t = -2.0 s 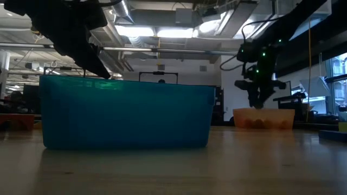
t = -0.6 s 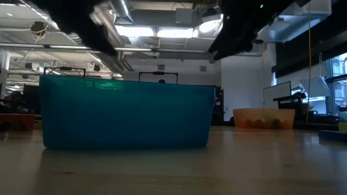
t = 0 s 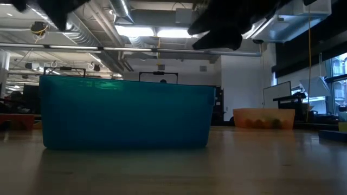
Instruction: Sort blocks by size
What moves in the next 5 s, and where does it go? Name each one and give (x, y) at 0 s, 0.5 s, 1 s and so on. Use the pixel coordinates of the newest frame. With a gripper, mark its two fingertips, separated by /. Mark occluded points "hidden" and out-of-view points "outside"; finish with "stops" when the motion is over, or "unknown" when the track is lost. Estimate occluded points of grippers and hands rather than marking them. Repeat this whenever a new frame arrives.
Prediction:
robot's left gripper: (62, 30)/(26, 14) outside outside outside outside outside outside outside outside outside (83, 13)/(73, 9)
robot's right gripper: (189, 33)/(194, 48) (188, 2)/(192, 27) (168, 0)/(175, 33) outside/(177, 26) outside/(176, 25) outside/(176, 25) outside/(176, 25) outside/(176, 25) outside/(176, 25) (167, 1)/(175, 34) outside/(156, 20)

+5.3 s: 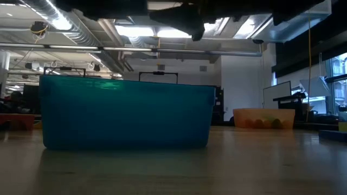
small dark round toy: hidden hidden hidden (151, 19) (151, 19) (151, 22) (180, 36) (228, 61) (241, 82) (254, 104) (262, 116)
robot's left gripper: (126, 15)/(121, 12) (150, 19)/(148, 16) (150, 21)/(147, 18) (149, 24)/(146, 21) (149, 24)/(146, 21) (148, 26)/(144, 23) (129, 48)/(123, 46) (133, 54)/(128, 53) (131, 57)/(125, 56) stops
robot's right gripper: outside/(151, 18) (143, 9)/(147, 22) (144, 12)/(147, 21) outside/(148, 16) (146, 10)/(148, 17) (147, 14)/(149, 20) (187, 32)/(192, 32) (236, 70)/(242, 68) (248, 98)/(255, 97) (248, 104)/(259, 101) (251, 82)/(265, 84)

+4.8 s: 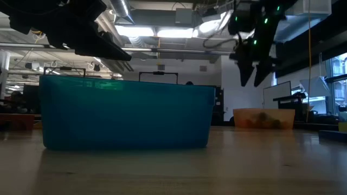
red block: hidden hidden hidden hidden hidden hidden (324, 108) (245, 76) (213, 73) hidden hidden
robot's right gripper: (243, 85)/(256, 85) (273, 91)/(290, 92) (316, 112)/(339, 111) outside outside outside (321, 104)/(322, 104) (242, 71)/(243, 72) (210, 71)/(212, 72) (190, 87)/(191, 86) (189, 101)/(190, 101)

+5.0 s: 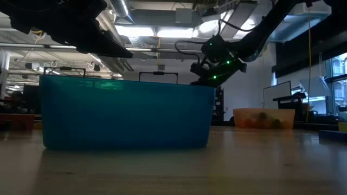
yellow block: (344, 127) (344, 127) (344, 127) (344, 127) (344, 127) (344, 127) (344, 127) hidden hidden hidden (275, 105)
robot's right gripper: (189, 101)/(190, 101) (189, 103)/(191, 102) (194, 89)/(198, 87) (252, 78)/(255, 79) (306, 96)/(308, 94) (332, 110)/(334, 105) outside outside outside (324, 124)/(319, 120) (265, 102)/(263, 99)

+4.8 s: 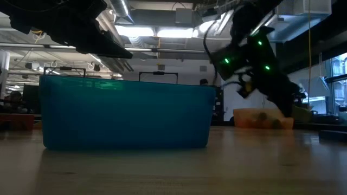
yellow block: (300, 114) (237, 90) (189, 82) hidden hidden hidden hidden hidden hidden hidden hidden
robot's left gripper: (131, 56)/(126, 54) (131, 55)/(126, 54) (134, 51)/(129, 52) (134, 51)/(129, 51) (132, 55)/(127, 56) (131, 56)/(126, 57) (132, 61)/(131, 61) (117, 71)/(123, 72) (107, 97)/(114, 98) (105, 111)/(113, 112) (105, 117)/(113, 119)
robot's right gripper: (288, 115)/(285, 111) (229, 87)/(230, 85) (176, 72)/(180, 72) (174, 96)/(179, 96) (177, 87)/(185, 88) (184, 75)/(190, 78) (208, 90)/(210, 86) (229, 121)/(235, 114) (223, 121)/(231, 116) stops

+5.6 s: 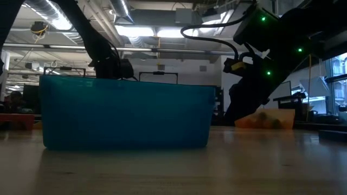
robot's left gripper: (110, 119)/(112, 120) (115, 106)/(116, 106) (152, 81)/(152, 81) (156, 96)/(156, 96) (152, 101)/(153, 102) (137, 80)/(138, 80) (101, 88)/(103, 90) (81, 102)/(82, 105) (72, 112)/(72, 116) (76, 118)/(77, 119) (76, 118)/(77, 120)

